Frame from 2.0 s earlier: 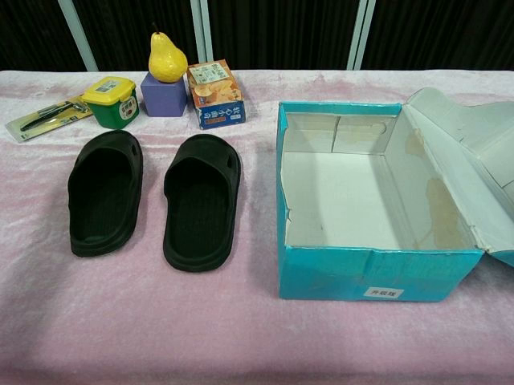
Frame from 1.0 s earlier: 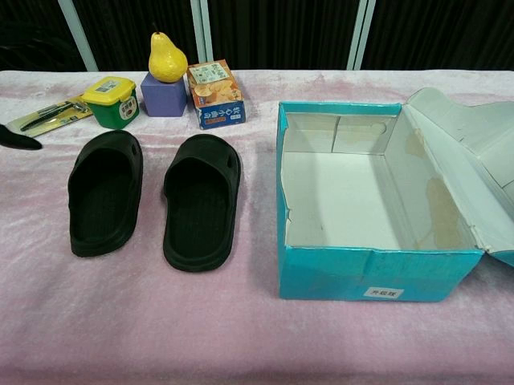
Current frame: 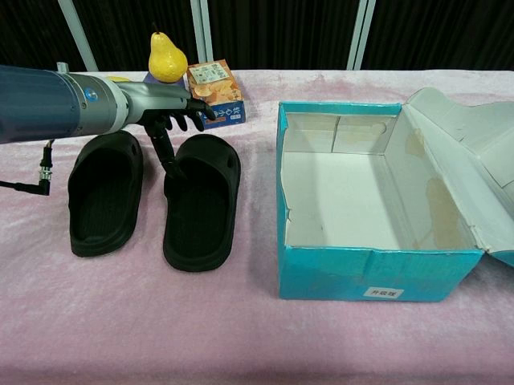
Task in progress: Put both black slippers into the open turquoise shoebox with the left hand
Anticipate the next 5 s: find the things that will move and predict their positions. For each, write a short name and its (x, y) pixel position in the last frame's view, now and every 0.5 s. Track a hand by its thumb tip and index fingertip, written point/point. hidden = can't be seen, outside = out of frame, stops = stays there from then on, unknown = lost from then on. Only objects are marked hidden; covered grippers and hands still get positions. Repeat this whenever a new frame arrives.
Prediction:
black slipper: (202, 202) (199, 211) (203, 165) (299, 106) (390, 110) (423, 155) (407, 171) (378, 162) (371, 169) (358, 177) (354, 179)
turquoise shoebox: (385, 197) (385, 197) (385, 197) (385, 197) (385, 197) (385, 197) (385, 197) (373, 181) (371, 178) (371, 183) (371, 184)
five-fingered robot hand: (184, 179)/(214, 119) (194, 174)/(216, 139) (192, 122)/(211, 98) (269, 59)/(286, 27) (354, 61)/(364, 25) (389, 104)/(396, 75) (375, 132)/(382, 99) (350, 144)/(350, 95) (346, 158)/(350, 98) (341, 169)/(357, 106) (338, 161)/(362, 86)

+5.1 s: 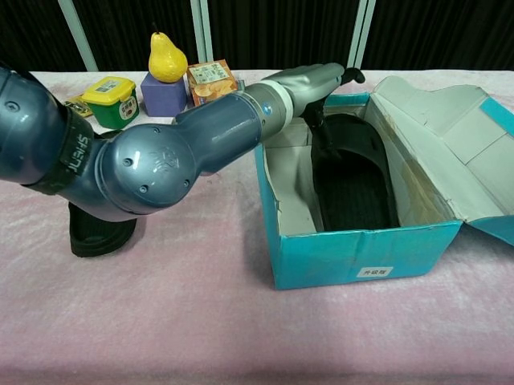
black slipper: (105, 193) (105, 193) (105, 193) (105, 193) (105, 193) (105, 193) (120, 172) (145, 136) (245, 82) (313, 120) (311, 146)
five-fingered robot hand: (338, 159)/(362, 81) (320, 107)/(347, 0) (158, 137)/(184, 51) (89, 162)/(97, 96) (79, 167)/(89, 106) (93, 176)/(111, 120) (114, 153)/(131, 107) (132, 109)/(144, 76) (228, 52)/(235, 17) (296, 85)/(305, 43) (300, 116)/(319, 58)

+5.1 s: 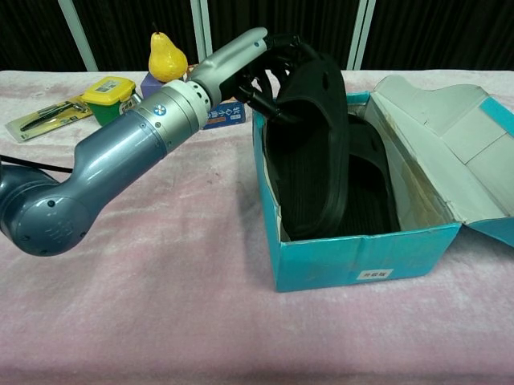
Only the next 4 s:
black slipper: (355, 181) (353, 184) (348, 184) (348, 183) stops
black slipper: (308, 150) (302, 176) (296, 181) (299, 170) (293, 171) (292, 171) (288, 174) (279, 181) (280, 185)
turquoise shoebox: (371, 185) (369, 188) (364, 184) stops
five-fingered robot hand: (299, 121)/(320, 59) (292, 156)/(316, 93) (292, 156)/(305, 90) (308, 65)/(302, 76) (307, 46)/(299, 64) (336, 73)/(320, 70) (353, 97)/(335, 87) (327, 116)/(310, 98) (330, 124)/(312, 106)

